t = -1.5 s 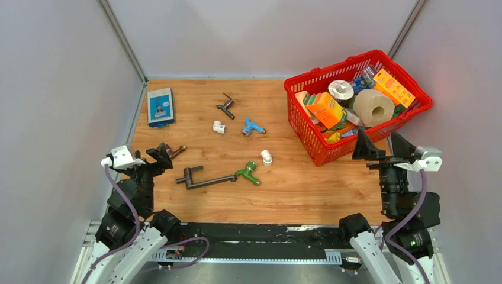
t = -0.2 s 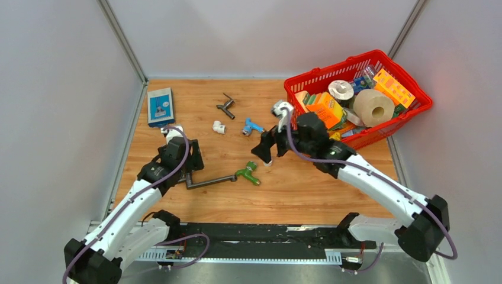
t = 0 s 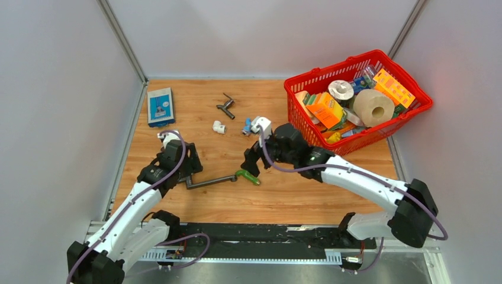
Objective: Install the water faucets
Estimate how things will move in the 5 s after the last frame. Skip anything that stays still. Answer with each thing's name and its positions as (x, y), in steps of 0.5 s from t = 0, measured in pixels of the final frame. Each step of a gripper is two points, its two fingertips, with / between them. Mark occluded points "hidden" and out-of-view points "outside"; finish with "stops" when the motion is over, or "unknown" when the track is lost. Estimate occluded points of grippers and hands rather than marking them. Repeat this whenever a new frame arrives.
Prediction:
dark metal long-spout faucet: (204, 179) (204, 179) (204, 179) (206, 172) (216, 158) (225, 147) (228, 142) (224, 147) (223, 165) stops
robot's left gripper: (178, 169)/(197, 163) (159, 160)/(179, 151) (153, 160)/(172, 150) (156, 159)/(175, 151) (172, 150)/(189, 144) (208, 146)/(220, 143) (224, 140)/(226, 139) (220, 138)/(224, 141) (226, 160)/(228, 165) (226, 157)/(229, 162) (226, 151)/(232, 161)
robot's right gripper: (242, 166)/(255, 149) (226, 183)/(234, 164) (215, 191)/(216, 176) (212, 181)/(212, 181) (222, 171)/(223, 170) (231, 163)/(232, 161) (230, 161)/(231, 159) (224, 160)/(235, 143) (229, 141)/(242, 126) (226, 146)/(228, 144) (232, 146)/(235, 144)

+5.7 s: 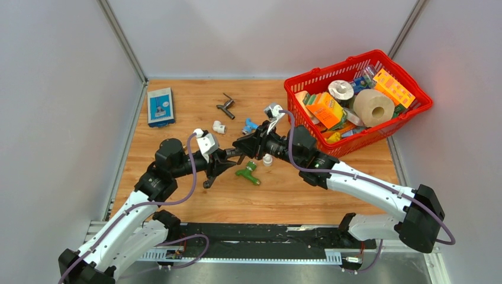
dark metal long-spout faucet: (223, 162) (222, 162) (221, 163) (219, 164) (212, 171) (205, 171) (197, 172) (193, 172) (200, 171) (215, 161) (224, 152)
white plastic elbow fitting: (267, 158) (267, 158) (267, 158) (267, 158) (267, 158) (267, 158) (267, 158) (267, 157) (267, 147) (269, 130) (267, 135)
robot's left gripper: (233, 156)/(236, 162) (232, 153)/(237, 163) (236, 145)/(242, 157) (238, 148)/(241, 154) (226, 156)/(230, 160) (214, 155)/(219, 160) (207, 154)/(213, 159) (208, 156)/(213, 160) (218, 161)/(222, 166) (233, 149)/(236, 155) (244, 152)/(244, 158)
robot's right gripper: (234, 143)/(236, 141) (233, 143)/(236, 141) (232, 143)/(234, 141) (232, 142)/(234, 141) (230, 141)/(247, 129) (250, 146)/(270, 136) (255, 157)/(268, 149) (263, 158)/(269, 155) (262, 143)/(268, 139) (267, 131)/(272, 124) (265, 143)/(265, 133)

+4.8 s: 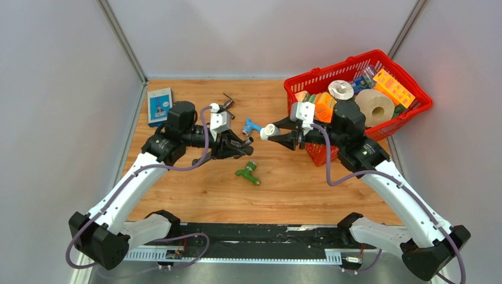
dark metal long-spout faucet: (225, 150) (221, 157) (218, 161) (217, 162) (216, 163) (216, 164) (216, 165) (214, 164) (209, 165) (204, 165) (205, 163)
white plastic elbow fitting: (270, 132) (259, 142) (253, 149) (251, 151) (249, 152) (248, 151) (246, 145) (245, 144) (243, 144) (239, 146) (240, 148)
robot's left gripper: (245, 146)/(245, 152) (241, 156)/(241, 163) (241, 157)/(240, 163) (239, 159)/(239, 166) (239, 163)/(239, 169) (238, 161)/(238, 168) (237, 156)/(239, 162) (235, 155)/(237, 162) (232, 153)/(234, 160) (226, 154)/(229, 161) (225, 155)/(228, 161)
robot's right gripper: (268, 137)/(270, 128) (259, 150)/(258, 140) (253, 154)/(251, 144) (251, 155)/(249, 145) (251, 157)/(248, 148) (247, 155)/(245, 146) (245, 148)/(245, 140) (242, 145)/(245, 139) (240, 142)/(244, 139) (236, 144)/(241, 144) (237, 145)/(242, 146)

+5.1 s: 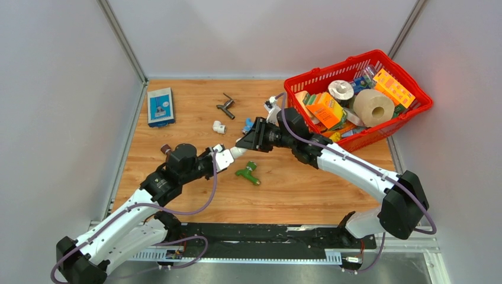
dark metal long-spout faucet: (206, 162) (206, 161) (206, 157) (201, 151) (191, 148) (183, 154) (184, 157) stops
white plastic elbow fitting: (240, 148) (240, 148) (236, 138) (233, 125) (235, 124) (235, 124) hidden hidden (263, 175) stops
green faucet: (249, 173) (249, 173) (258, 189) (269, 209) stops
robot's left gripper: (224, 155)/(227, 162) (225, 149)/(229, 155) (228, 150)/(231, 156) (218, 137)/(222, 142) (203, 131)/(208, 134) (193, 136)/(199, 139) (194, 139)/(200, 142) stops
robot's right gripper: (236, 146)/(241, 147) (232, 155)/(238, 156) (237, 153)/(248, 152) (256, 159)/(269, 151) (246, 147)/(256, 135) (235, 135)/(242, 123) (237, 132)/(240, 127) (250, 155)/(255, 149) (260, 179)/(266, 172) (255, 177)/(265, 166) (259, 183)/(267, 173)

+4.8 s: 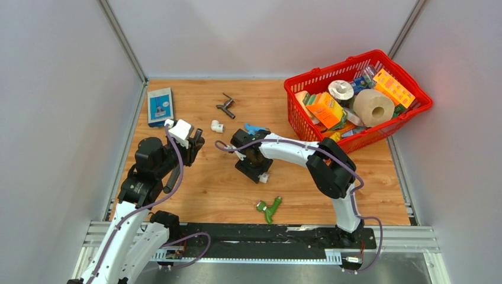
dark metal long-spout faucet: (185, 158) (185, 158) (186, 158) (204, 148) (221, 140) (231, 144) stops
white plastic elbow fitting: (262, 177) (262, 177) (261, 176) (257, 129) (251, 105) (247, 108) (246, 116) (243, 118) stops
robot's left gripper: (195, 140)/(201, 143) (195, 140)/(201, 143) (196, 140)/(202, 144) (215, 137)/(219, 141) (233, 128)/(236, 133) (243, 133)/(245, 139) (245, 135)/(245, 142) (246, 137)/(246, 144) (244, 135)/(245, 143) (246, 137)/(247, 145) (243, 131)/(245, 138)
robot's right gripper: (257, 182)/(265, 171) (259, 182)/(267, 171) (258, 179)/(263, 171) (253, 125)/(259, 117) (246, 107)/(248, 96) (243, 112)/(242, 100) (245, 119)/(241, 108) (241, 122)/(236, 110) stops

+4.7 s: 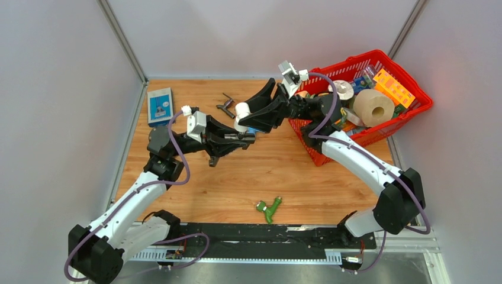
dark metal long-spout faucet: (233, 143) (232, 140) (232, 138) (230, 137) (231, 136) (232, 136) (230, 140) (223, 146) (225, 152) (231, 155) (230, 156)
white plastic elbow fitting: (242, 117) (241, 114) (241, 112) (243, 107) (246, 105) (247, 106) (243, 110) (238, 115) (244, 126) (255, 135) (256, 137)
robot's left gripper: (245, 134)/(246, 141) (243, 131)/(245, 138) (242, 128)/(245, 135) (243, 122)/(247, 128) (242, 118)/(248, 123) (238, 117)/(245, 121) (237, 122)/(244, 126) (228, 127)/(234, 130) (239, 141)/(243, 147) (247, 146)/(249, 152) (247, 145)/(249, 152)
robot's right gripper: (238, 120)/(236, 109) (239, 120)/(236, 109) (236, 116)/(235, 106) (236, 110)/(238, 100) (237, 103)/(244, 98) (239, 104)/(247, 101) (232, 112)/(244, 108) (229, 114)/(247, 106) (258, 115)/(267, 94) (258, 144)/(257, 122) (253, 143)/(253, 135)

